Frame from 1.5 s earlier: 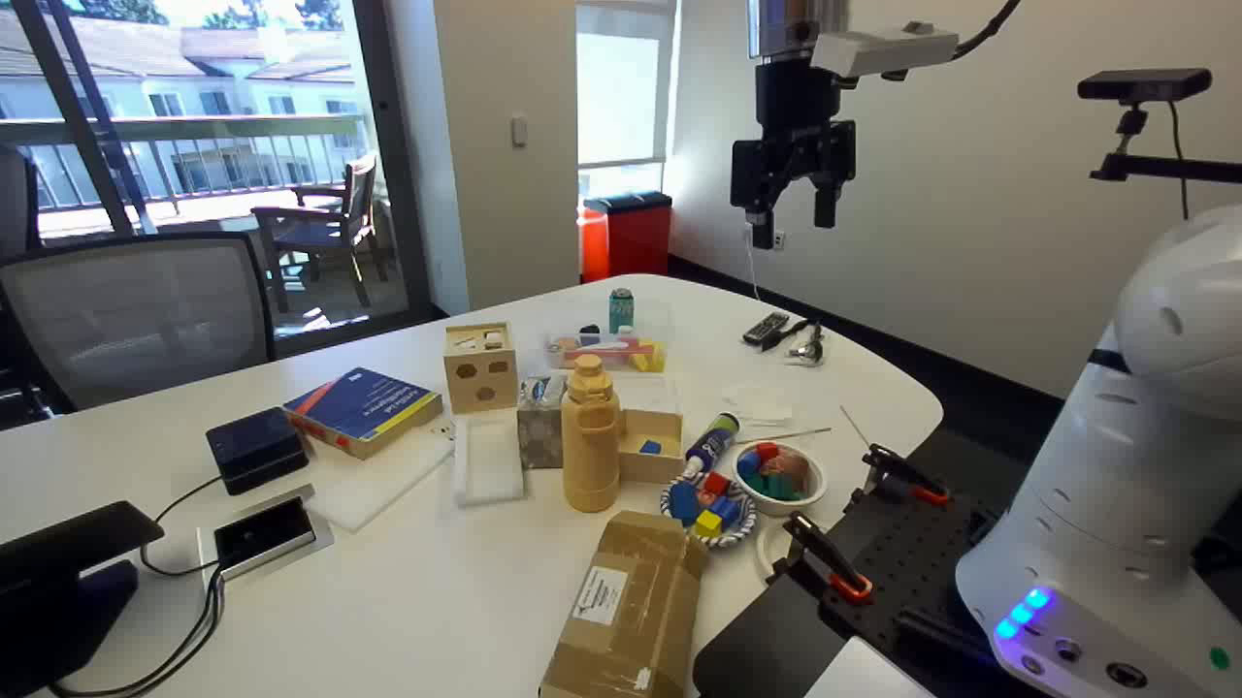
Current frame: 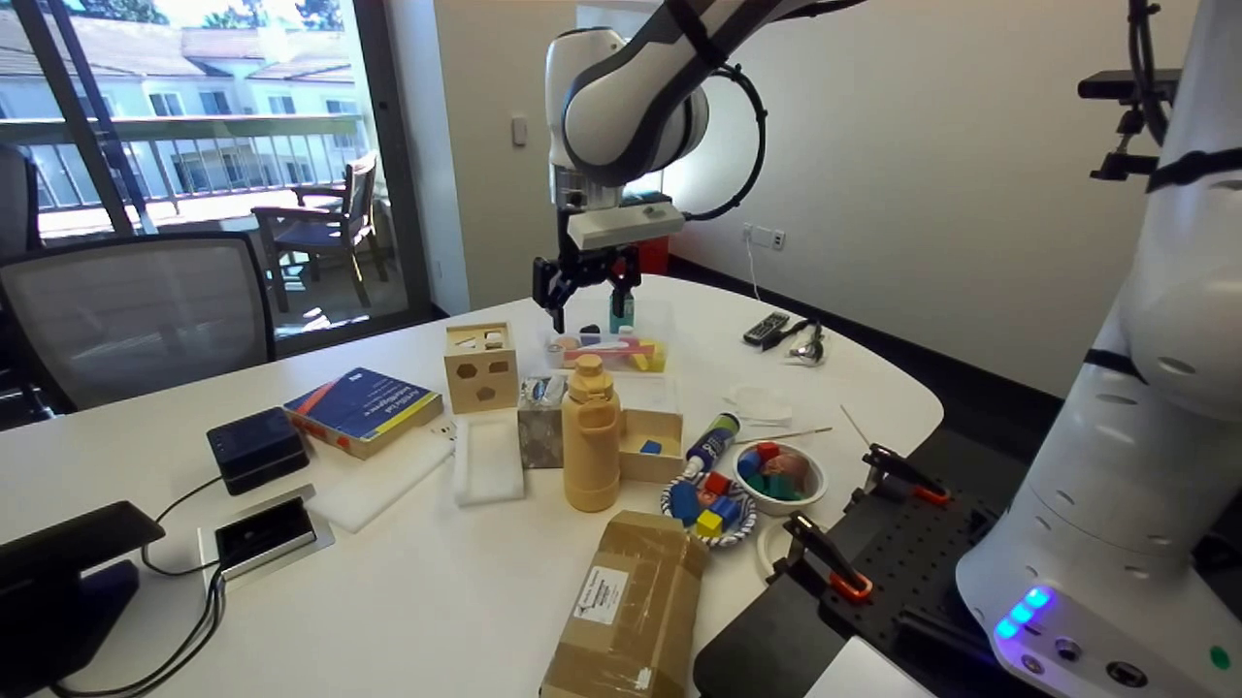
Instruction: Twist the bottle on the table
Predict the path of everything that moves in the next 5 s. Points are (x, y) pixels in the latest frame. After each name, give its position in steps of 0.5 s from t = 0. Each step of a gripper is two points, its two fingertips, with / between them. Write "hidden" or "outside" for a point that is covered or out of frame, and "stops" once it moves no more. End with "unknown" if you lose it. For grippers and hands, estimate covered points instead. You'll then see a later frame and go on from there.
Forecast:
gripper: (614, 315)/(560, 329) (613, 340)/(560, 351) (611, 360)/(560, 369) (600, 359)/(575, 363) (596, 359)/(572, 364) (595, 363)/(569, 366) (596, 364)/(570, 364) (595, 369)/(569, 366) (588, 374)/(564, 369) stops

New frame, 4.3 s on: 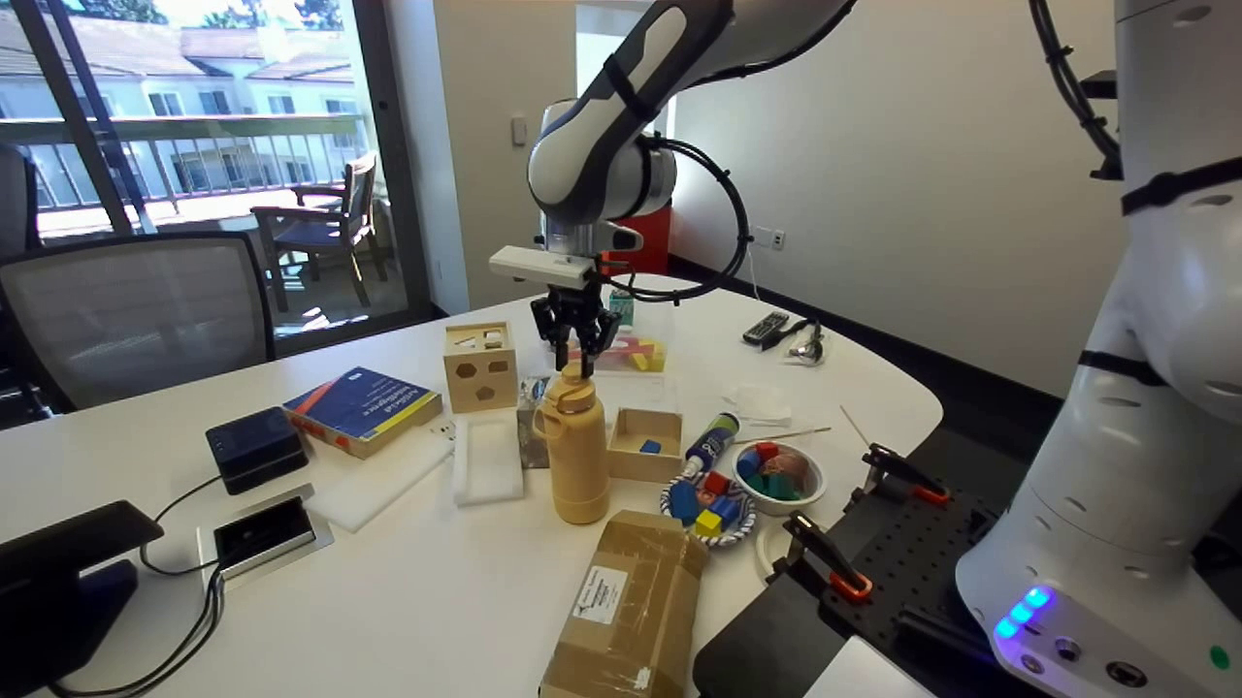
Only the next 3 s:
gripper: (585, 376)/(563, 370) (583, 379)/(564, 371) (594, 400)/(573, 388) (601, 416)/(565, 397) (608, 410)/(571, 389) (623, 365)/(578, 343) (650, 331)/(588, 322)

